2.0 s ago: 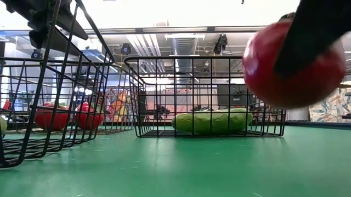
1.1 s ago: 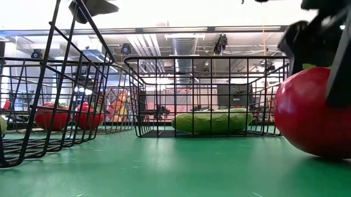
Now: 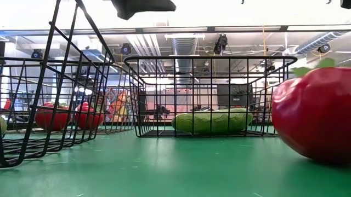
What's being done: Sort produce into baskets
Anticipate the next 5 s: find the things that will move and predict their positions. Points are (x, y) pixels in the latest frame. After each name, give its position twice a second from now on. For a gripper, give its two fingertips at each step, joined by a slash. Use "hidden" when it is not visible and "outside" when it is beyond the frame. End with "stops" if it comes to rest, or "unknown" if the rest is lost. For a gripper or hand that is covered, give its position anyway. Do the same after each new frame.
red tomato with green leaves: (327, 115) (325, 115) (329, 115) hidden hidden hidden hidden (60, 68) (71, 81) (82, 107) (99, 115)
robot's left gripper: (174, 5)/outside (234, 9)/outside (295, 77)/outside (304, 131)/outside (314, 94)/outside outside (106, 4)/outside (54, 61)/(65, 60) (71, 100)/(87, 97) (74, 100)/(95, 96) (93, 63)/(110, 55)
robot's right gripper: outside outside outside outside outside outside outside outside/(322, 32) (329, 16)/(273, 38) (307, 13)/(267, 34) (291, 0)/(261, 21)

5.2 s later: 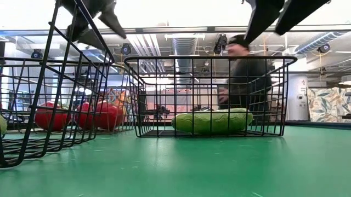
robot's left gripper: (109, 53)/(124, 40) (112, 40)/(122, 33) (108, 24)/(108, 23) outside (96, 1)/(96, 1) (94, 11)/(94, 11) (88, 23)/(88, 23) (89, 31)/(89, 31) (93, 40)/(93, 40) (92, 39)/(92, 39) (94, 55)/(94, 55)
robot's right gripper: (283, 14)/(253, 29) (227, 30)/(222, 32) outside (237, 35)/(238, 35) (250, 51)/(250, 51) (267, 43)/(267, 43) (273, 35)/(273, 35) (286, 28)/(286, 28) (283, 41)/(283, 42) (283, 45)/(282, 45) (282, 50)/(282, 50)

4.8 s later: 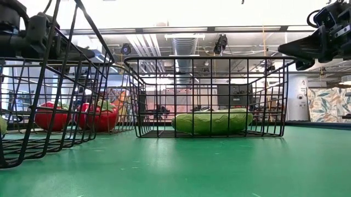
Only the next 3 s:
robot's left gripper: (94, 54)/(94, 54) (93, 57)/(93, 57) (94, 61)/(94, 61) stops

